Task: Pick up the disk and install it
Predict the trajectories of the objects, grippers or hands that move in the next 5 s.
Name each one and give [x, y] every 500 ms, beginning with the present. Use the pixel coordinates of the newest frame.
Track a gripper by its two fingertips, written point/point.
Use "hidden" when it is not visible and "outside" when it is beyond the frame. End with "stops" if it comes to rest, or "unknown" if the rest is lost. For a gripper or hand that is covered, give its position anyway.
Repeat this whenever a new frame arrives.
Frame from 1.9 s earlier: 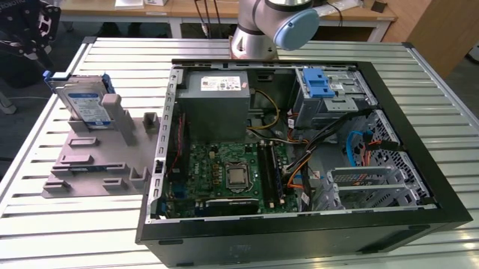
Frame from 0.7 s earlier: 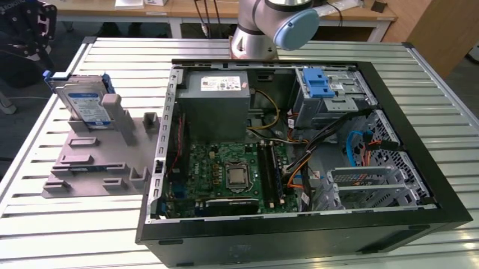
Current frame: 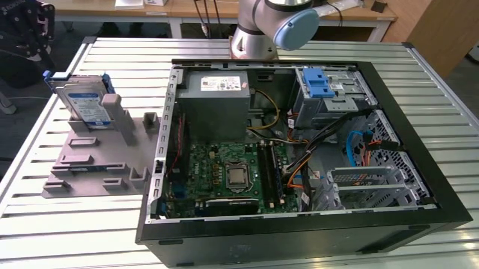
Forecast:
gripper: [55, 72]/[55, 73] [55, 73]/[55, 73] [56, 73]/[55, 73] [56, 74]/[56, 74] [59, 70]/[54, 77] [62, 67]/[53, 79] [64, 67]/[54, 81] [66, 68]/[57, 82] [67, 70]/[58, 84] [68, 71]/[60, 85] [70, 73]/[61, 87]

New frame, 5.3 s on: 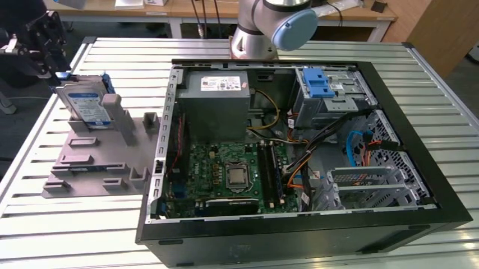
gripper: [70, 74]/[61, 88] [71, 76]/[63, 91] [73, 79]/[65, 93] [74, 80]/[66, 95] [74, 82]/[67, 96] [75, 84]/[67, 98] [76, 85]/[68, 99] stops

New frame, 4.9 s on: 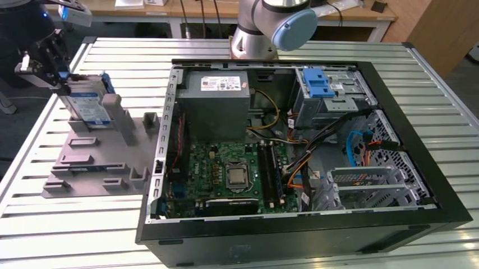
hard disk in blue caddy: [85, 101] [85, 99] [85, 97] [85, 96] [85, 96] [84, 94] [84, 93] [83, 91] [83, 90] stops
gripper: [75, 89]/[70, 98] [74, 88]/[69, 96] [72, 86]/[68, 94] [72, 85]/[67, 93] [71, 84]/[67, 93] [71, 82]/[66, 91] [70, 81]/[65, 90] [69, 79]/[65, 88] [69, 77]/[64, 86] stops

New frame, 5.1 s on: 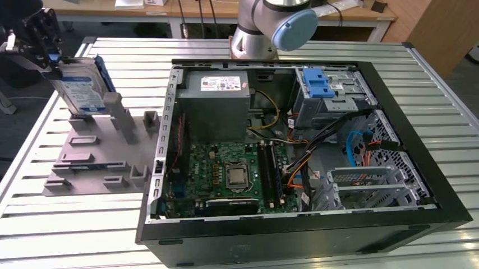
hard disk in blue caddy: [81, 86] [80, 84] [79, 82] [78, 80] [77, 78] [77, 76] [76, 73] [75, 71] [74, 69] stops
gripper: [67, 73]/[62, 82] [66, 72]/[61, 81] [65, 70]/[60, 79] [63, 67]/[58, 76] [62, 65]/[57, 74] [61, 63]/[56, 72] [60, 60]/[54, 69] [58, 57]/[53, 66] [56, 54]/[51, 63] stops

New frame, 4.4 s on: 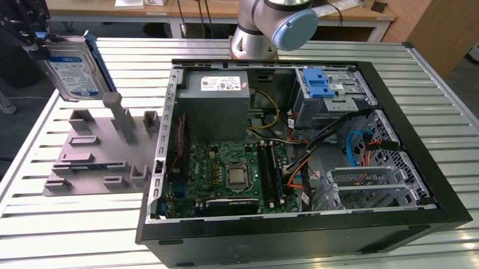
hard disk in blue caddy: [73, 68] [73, 66] [73, 64] [72, 62] [71, 60] [70, 58] [69, 55] [68, 53] [67, 50] [65, 46] [64, 43]
gripper: [56, 54]/[51, 63] [55, 52]/[50, 61] [54, 50]/[48, 59] [52, 48]/[47, 57] [51, 46]/[45, 55] [50, 43]/[44, 52] [48, 41]/[42, 50] [46, 38]/[41, 47] [44, 34]/[38, 43] [43, 31]/[36, 40] [41, 28]/[34, 37]

